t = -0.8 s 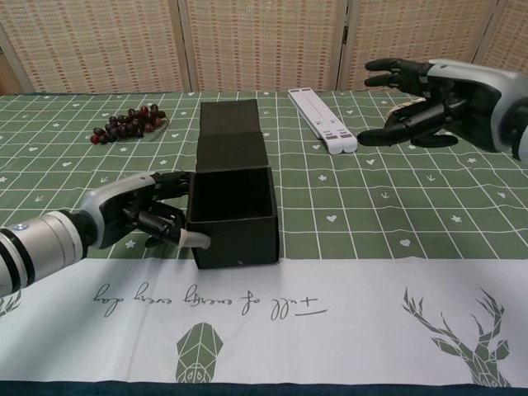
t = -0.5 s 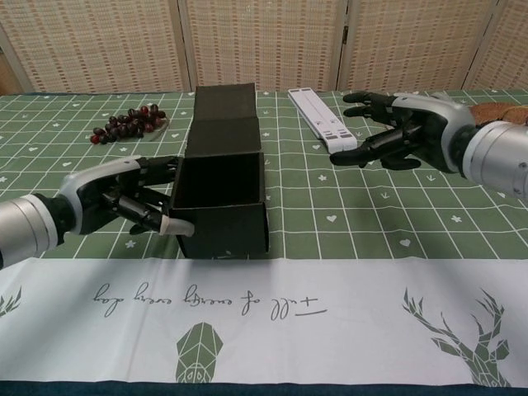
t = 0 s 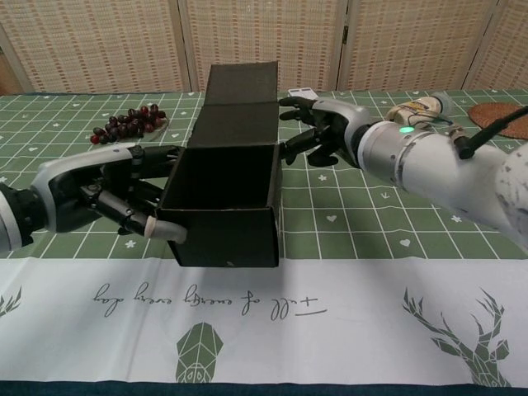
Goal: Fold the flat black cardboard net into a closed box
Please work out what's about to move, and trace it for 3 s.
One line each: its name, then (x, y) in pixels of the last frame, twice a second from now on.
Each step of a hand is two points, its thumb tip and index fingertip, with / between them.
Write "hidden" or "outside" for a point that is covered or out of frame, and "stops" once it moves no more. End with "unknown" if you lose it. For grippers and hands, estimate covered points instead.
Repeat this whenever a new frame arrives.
black cardboard box: (228, 175) (243, 157) (237, 184) (228, 200) (218, 204) (214, 199) (211, 195)
left hand: (183, 235)/(186, 152) (199, 252)/(203, 167) (203, 235)/(197, 161) (197, 222)/(191, 154) (179, 220)/(180, 151) (147, 226)/(161, 148) (137, 226)/(159, 146)
right hand: (279, 153)/(279, 116) (285, 142)/(260, 103) (234, 152)/(224, 125) (210, 169)/(207, 142) (224, 197)/(215, 159) (240, 198)/(224, 162) (243, 198)/(221, 167)

